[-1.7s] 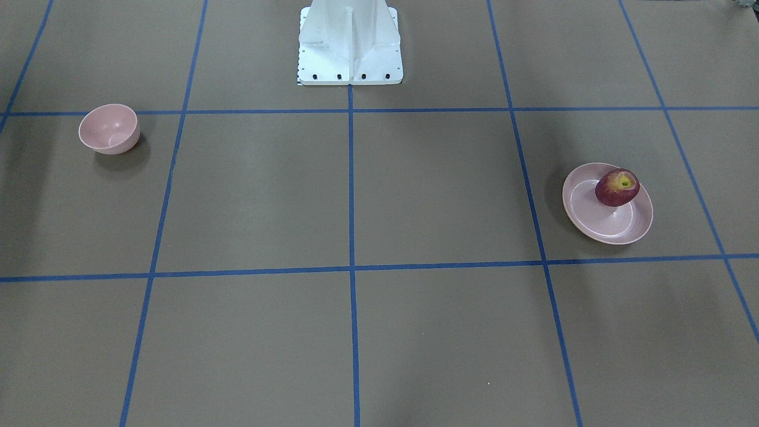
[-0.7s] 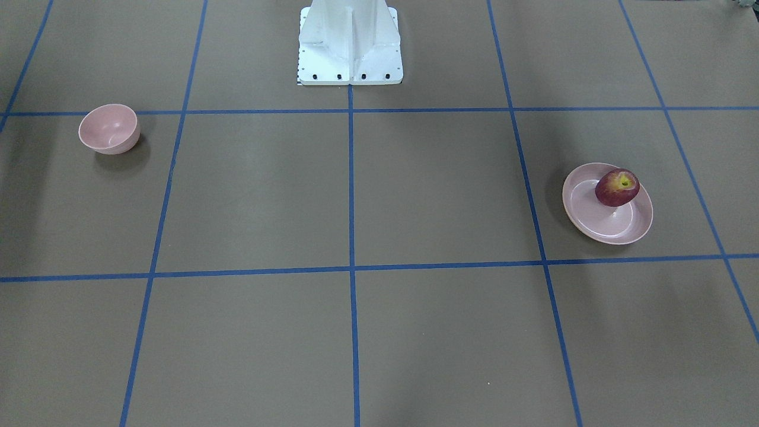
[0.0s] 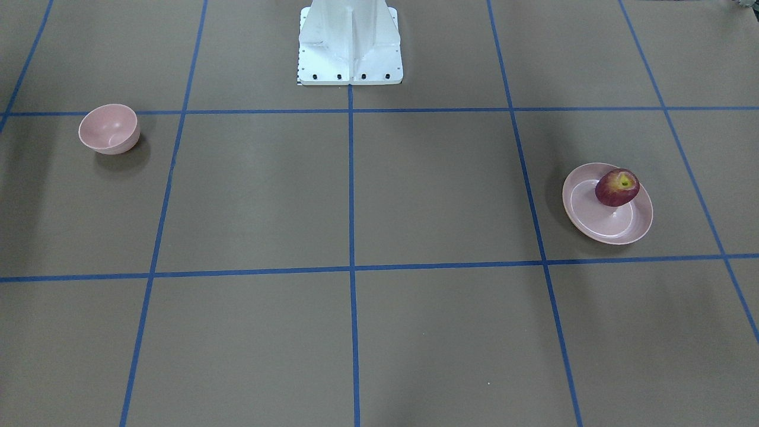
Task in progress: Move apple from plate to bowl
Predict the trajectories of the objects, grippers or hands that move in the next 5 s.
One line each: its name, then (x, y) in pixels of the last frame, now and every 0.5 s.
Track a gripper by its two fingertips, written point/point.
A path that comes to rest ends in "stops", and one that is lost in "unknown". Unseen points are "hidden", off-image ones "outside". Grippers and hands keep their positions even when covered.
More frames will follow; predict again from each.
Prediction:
small pink bowl: (109, 128) (109, 128) (109, 128) (109, 128) (109, 128) (110, 128) (113, 127) (114, 127) (109, 126) (109, 131) (120, 150)
robot's left gripper: outside outside outside outside outside outside outside outside outside/(743, 197) (700, 199)/(660, 202) (655, 194)/(616, 197)
robot's right gripper: outside outside outside outside (51, 138)/(10, 154) (88, 128)/(52, 145) (102, 127)/(70, 143) (99, 136)/(98, 137) (95, 131)/(94, 132) (91, 145)/(90, 145) (103, 163)/(101, 164)

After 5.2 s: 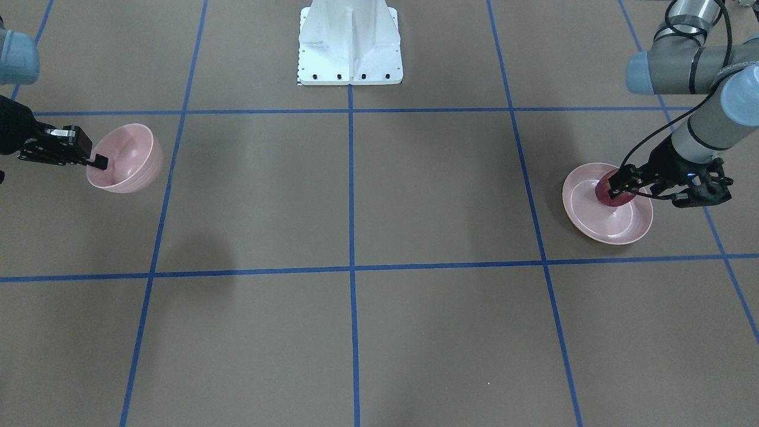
small pink bowl: (125, 158) (129, 158) (133, 159) (143, 161) (181, 168) (224, 180) (282, 211) (327, 232) (338, 228) (347, 223) (347, 225)
red apple: (617, 187) (617, 187) (617, 187) (617, 187) (617, 182) (612, 181) (589, 187) (569, 192) (560, 193) (551, 193) (477, 197)
robot's left gripper: (649, 193)/(610, 196) (640, 193)/(601, 195) (640, 190)/(602, 193) (632, 188)/(595, 191) (637, 182)/(604, 184) (627, 177)/(590, 182) (597, 183)/(558, 189) (576, 189)/(537, 195) (569, 190)/(530, 196) (559, 188)/(520, 194) (490, 177)/(452, 185)
robot's right gripper: (107, 166)/(106, 166) (112, 167)/(110, 167) (116, 168)/(114, 168) (117, 168)/(115, 168) (131, 169)/(130, 169) (210, 183)/(208, 183) (285, 225)/(283, 225) (308, 238)/(306, 238) (319, 230)/(318, 230) (327, 229)/(320, 230) (335, 236)/(294, 238)

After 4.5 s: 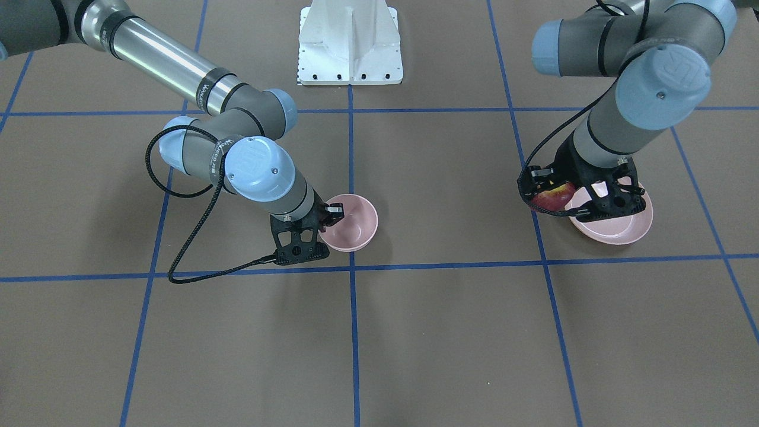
red apple: (551, 193) (477, 197) (403, 201) (360, 209) (351, 224) stops
robot's left gripper: (559, 188)/(520, 194) (491, 177)/(453, 185) (406, 186)/(368, 194) (372, 204)/(335, 211) (368, 221)/(332, 228) (369, 222)/(327, 229) (398, 230)/(354, 237) (537, 233)/(489, 233) (713, 209)/(662, 207) outside/(750, 187) outside
robot's right gripper: (327, 229)/(320, 230) (335, 235)/(295, 238) (258, 260)/(213, 257) (170, 279)/(122, 277) (141, 281)/(92, 281) (133, 282)/(84, 284) (90, 284)/(39, 290) (9, 277)/outside outside outside outside

